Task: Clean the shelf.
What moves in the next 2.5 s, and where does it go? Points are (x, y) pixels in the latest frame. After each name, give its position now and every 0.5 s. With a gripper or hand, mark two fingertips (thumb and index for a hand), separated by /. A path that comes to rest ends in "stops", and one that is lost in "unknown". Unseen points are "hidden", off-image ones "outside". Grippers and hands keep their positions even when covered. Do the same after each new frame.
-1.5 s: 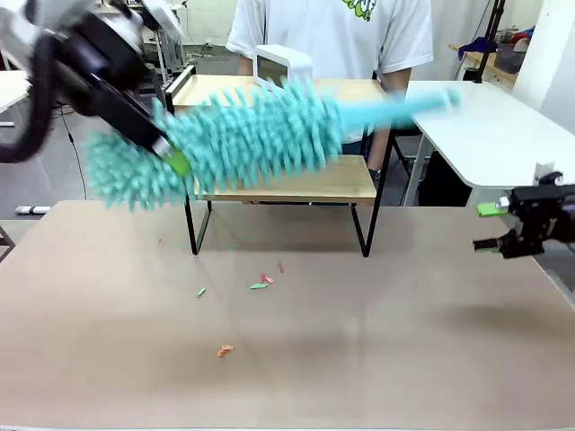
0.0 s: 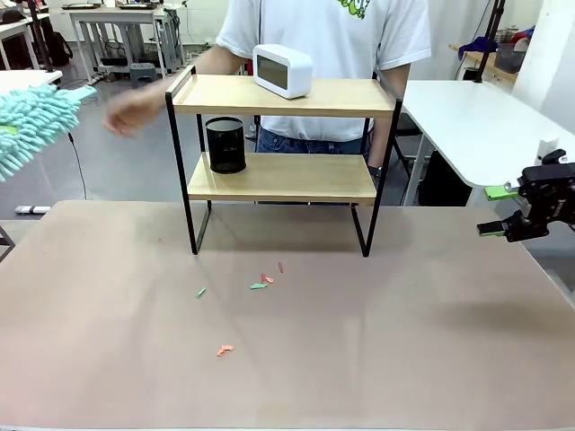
teal fluffy duster: (25, 125) (23, 123) (23, 121) (39, 119) (115, 44) (216, 48)
hand on the left: (105, 120)/(111, 131) (61, 90)/(55, 84) (66, 92)/(57, 85) (83, 88)/(72, 80) (152, 71)/(137, 78) (237, 111)/(230, 119)
robot's left gripper: (22, 137)/(23, 145) (13, 133)/(14, 142) (14, 133)/(14, 142) (12, 114)/(17, 160) (64, 138)/(68, 184) (138, 181)/(144, 228)

